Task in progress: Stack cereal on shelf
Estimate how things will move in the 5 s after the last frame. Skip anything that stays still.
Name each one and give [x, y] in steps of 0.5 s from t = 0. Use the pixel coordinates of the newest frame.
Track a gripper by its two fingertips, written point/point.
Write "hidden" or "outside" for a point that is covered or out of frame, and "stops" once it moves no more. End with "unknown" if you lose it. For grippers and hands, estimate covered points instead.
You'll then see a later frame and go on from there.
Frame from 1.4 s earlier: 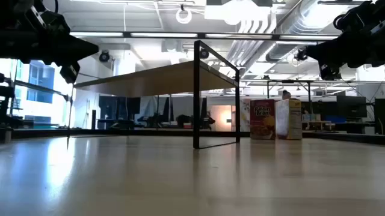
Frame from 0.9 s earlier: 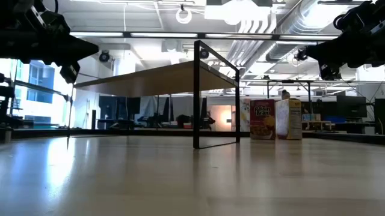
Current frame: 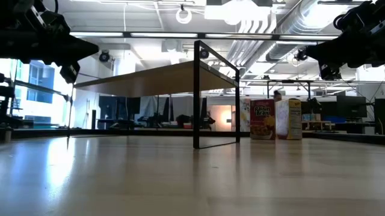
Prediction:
yellow Corn Pops cereal box: [289, 119] [289, 119] [289, 119] [289, 119] [289, 119] [289, 119] [289, 119] [289, 119] [298, 112] [262, 47] [238, 40]
robot's right gripper: [306, 52]/[306, 52] [306, 52]/[306, 52] [319, 12]/[319, 12] [292, 29]/[303, 38] [279, 75]/[293, 76] [275, 99]/[289, 99] [278, 104]/[292, 104] [279, 116]/[292, 116] [293, 105]/[298, 105] [254, 37]/[259, 40] [218, 12]/[223, 17]

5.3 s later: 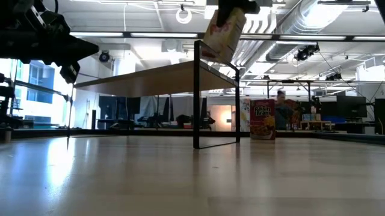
yellow Corn Pops cereal box: [223, 35] [221, 42] [219, 49] [218, 53] stops
robot's left gripper: [99, 50]/[99, 50] [99, 50]/[99, 50] [99, 50]/[99, 50] [99, 50]/[99, 50] [99, 50]/[99, 50] [99, 50]/[99, 50] [99, 50]/[99, 50] [99, 50]/[99, 50] outside outside outside
robot's right gripper: [220, 30]/[225, 34] [220, 41]/[224, 45] [216, 48]/[222, 51] [211, 45]/[220, 52] [208, 36]/[216, 44] [210, 7]/[216, 20] outside/[244, 14] outside/[259, 5] outside outside outside

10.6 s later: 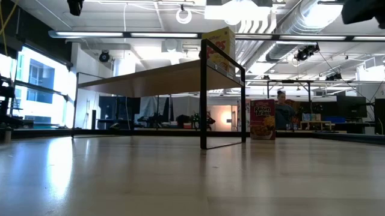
yellow Corn Pops cereal box: hidden hidden [299, 2] [244, 6] [201, 10] [207, 17] [212, 23] [211, 31] [204, 37] [196, 41] [187, 43]
robot's right gripper: outside outside outside outside [207, 6]/[211, 12] [213, 15]/[218, 20] [215, 15]/[219, 20] [213, 15]/[222, 24] [205, 14]/[215, 23] [195, 14]/[205, 22] [241, 5]/[243, 6]

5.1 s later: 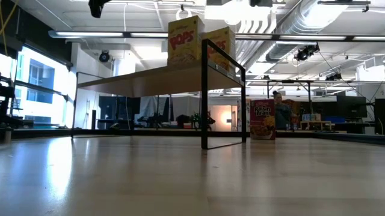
yellow Corn Pops cereal box: [186, 44] [186, 44] [186, 44] [190, 44] [196, 44] [202, 44] [203, 44] stops
robot's left gripper: outside [159, 27]/[160, 27] [165, 52]/[165, 52] [177, 60]/[177, 60] [185, 59]/[185, 59] [185, 55]/[185, 55] [182, 45]/[182, 45] [185, 48]/[185, 48] [189, 47]/[189, 47] [177, 38]/[177, 38] [181, 40]/[181, 40]
robot's right gripper: [255, 8]/[256, 9] [279, 12]/[280, 13] [280, 12]/[280, 12] [280, 12]/[280, 12] [277, 11]/[277, 11] [276, 10]/[276, 10] [273, 14]/[273, 14] [274, 14]/[274, 14] [273, 15]/[273, 15] [272, 18]/[272, 18] [271, 19]/[271, 19]

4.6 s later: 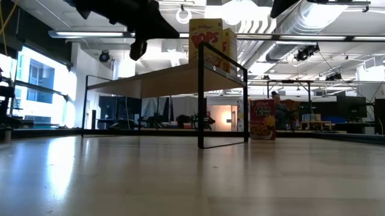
robot's left gripper: [179, 36]/[179, 36] [182, 43]/[182, 43] [186, 51]/[186, 51] [186, 53]/[186, 53] [177, 52]/[177, 52] [186, 42]/[186, 42] [189, 48]/[189, 48] [175, 40]/[175, 40] [149, 17]/[149, 17] [145, 22]/[145, 22] [145, 21]/[145, 21]
robot's right gripper: [271, 18]/[271, 18] [271, 19]/[271, 19] [271, 19]/[271, 19] [271, 19]/[271, 19] [271, 19]/[271, 19] [271, 19]/[271, 19] [271, 19]/[271, 19] [270, 23]/[270, 23] [273, 42]/[276, 43] [259, 78]/[266, 83] [258, 104]/[263, 104]

